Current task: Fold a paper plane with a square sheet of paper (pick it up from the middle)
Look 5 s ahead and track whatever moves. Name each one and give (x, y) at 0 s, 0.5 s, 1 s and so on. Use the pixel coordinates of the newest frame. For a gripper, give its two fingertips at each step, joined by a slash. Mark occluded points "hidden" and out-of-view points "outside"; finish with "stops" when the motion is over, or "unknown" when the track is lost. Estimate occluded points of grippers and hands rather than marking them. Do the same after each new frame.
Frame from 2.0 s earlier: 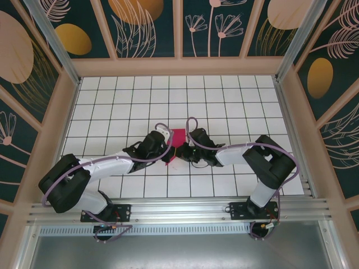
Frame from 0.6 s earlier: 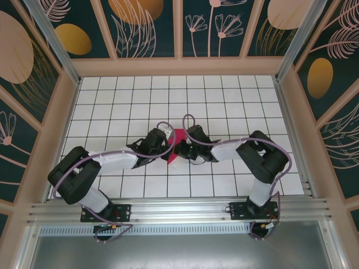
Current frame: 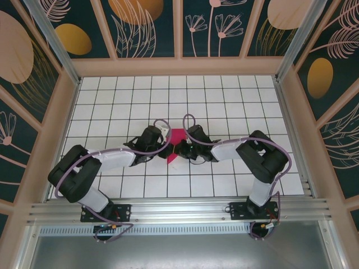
robot's left gripper: (168, 146)/(172, 147) (171, 147)/(171, 147) (169, 146)/(169, 146) (169, 148)/(169, 148) (171, 149)/(171, 149) (171, 150)/(171, 150) (173, 152)/(173, 152) (173, 154)/(173, 154) stops
robot's right gripper: (175, 151)/(176, 152) (175, 151)/(176, 152) (174, 149)/(176, 150) (175, 152)/(177, 152) (173, 155)/(174, 156) (172, 156)/(173, 157) (173, 160)/(174, 160) (175, 163)/(176, 164) (173, 164)/(174, 165) (174, 169)/(175, 169) (172, 165)/(173, 166)

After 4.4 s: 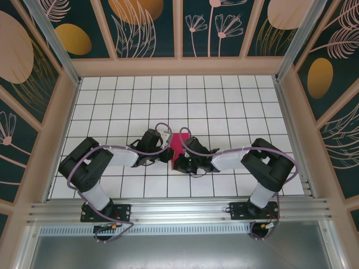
robot's left gripper: (173, 154)/(174, 154) (174, 155)/(174, 155) (174, 155)/(174, 155) (174, 155)/(174, 155) (174, 155)/(174, 155) (174, 155)/(174, 155) (174, 155)/(174, 155) (174, 155)/(174, 155) (174, 155)/(174, 155) (173, 154)/(175, 155) (174, 141)/(176, 141)
robot's right gripper: (174, 168)/(175, 168) (173, 166)/(174, 167) (172, 168)/(173, 168) (170, 168)/(171, 169) (173, 166)/(174, 167) (179, 159)/(180, 159) (181, 155)/(182, 156) (184, 155)/(184, 156) (185, 151)/(186, 151) stops

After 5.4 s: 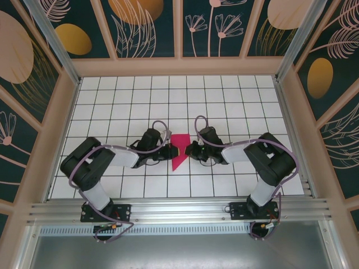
robot's left gripper: (179, 153)/(179, 153) (178, 155)/(178, 155) (178, 155)/(178, 155) (178, 155)/(178, 155) (178, 155)/(178, 155) (178, 156)/(178, 156) (178, 156)/(178, 156) (178, 156)/(178, 156) (176, 150)/(177, 150) (180, 159)/(181, 159) (180, 165)/(181, 165)
robot's right gripper: (185, 153)/(186, 153) (183, 151)/(184, 152) (181, 158)/(182, 158) (186, 153)/(187, 154) (190, 150)/(191, 150) (189, 143)/(190, 144) (183, 153)/(184, 153) stops

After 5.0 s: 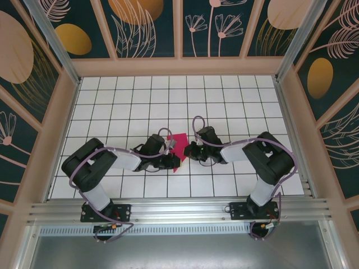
robot's left gripper: (180, 165)/(181, 165) (177, 171)/(178, 171) (174, 175)/(175, 175) (177, 155)/(178, 155) (179, 148)/(180, 148) (176, 149)/(176, 149) (174, 152)/(175, 152) (174, 152)/(175, 152) (169, 151)/(173, 151) (169, 163)/(174, 164) (172, 162)/(178, 164)
robot's right gripper: (184, 153)/(185, 154) (184, 153)/(185, 154) (184, 153)/(185, 154) (182, 150)/(183, 151) (193, 148)/(197, 150) (188, 149)/(192, 152) (184, 149)/(188, 151) (182, 148)/(185, 150) (182, 148)/(182, 149) (180, 150)/(181, 151) (186, 151)/(187, 152)

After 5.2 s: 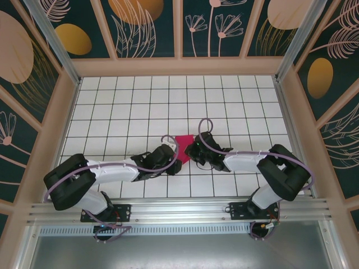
pink folded paper: (183, 150) (183, 150) (183, 149) (182, 148) (182, 148) (182, 149) (183, 150) (185, 152) (187, 154) (189, 155) (192, 156)
robot's right gripper: (186, 151)/(187, 152) (186, 151)/(187, 152) (186, 150)/(187, 151) (184, 148)/(185, 149) (183, 147)/(184, 147) (183, 148)/(184, 149) (181, 146)/(187, 149) (189, 142)/(195, 145) (186, 146)/(194, 150) (187, 143)/(190, 144) (190, 142)/(192, 143)

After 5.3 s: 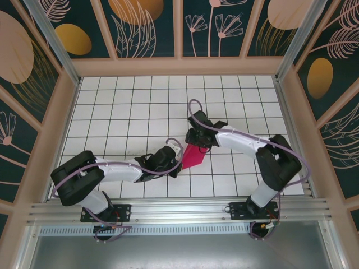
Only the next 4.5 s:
pink folded paper: (193, 156) (196, 157) (198, 159) (198, 157) (197, 155) (200, 153) (202, 152) (202, 151) (204, 151) (205, 151)
robot's left gripper: (180, 165)/(181, 165) (184, 168)/(185, 168) (187, 168)/(187, 168) (186, 167)/(189, 169) (186, 168)/(187, 168) (189, 166)/(190, 166) (190, 164)/(190, 164) (188, 164)/(189, 164) (191, 163)/(192, 163) (194, 164)/(194, 164)
robot's right gripper: (190, 139)/(198, 141) (201, 146)/(205, 148) (193, 154)/(195, 154) (193, 155)/(195, 155) (193, 153)/(195, 154) (195, 151)/(199, 152) (211, 155)/(214, 156) (208, 155)/(211, 157) (204, 155)/(206, 156) (205, 155)/(206, 156)

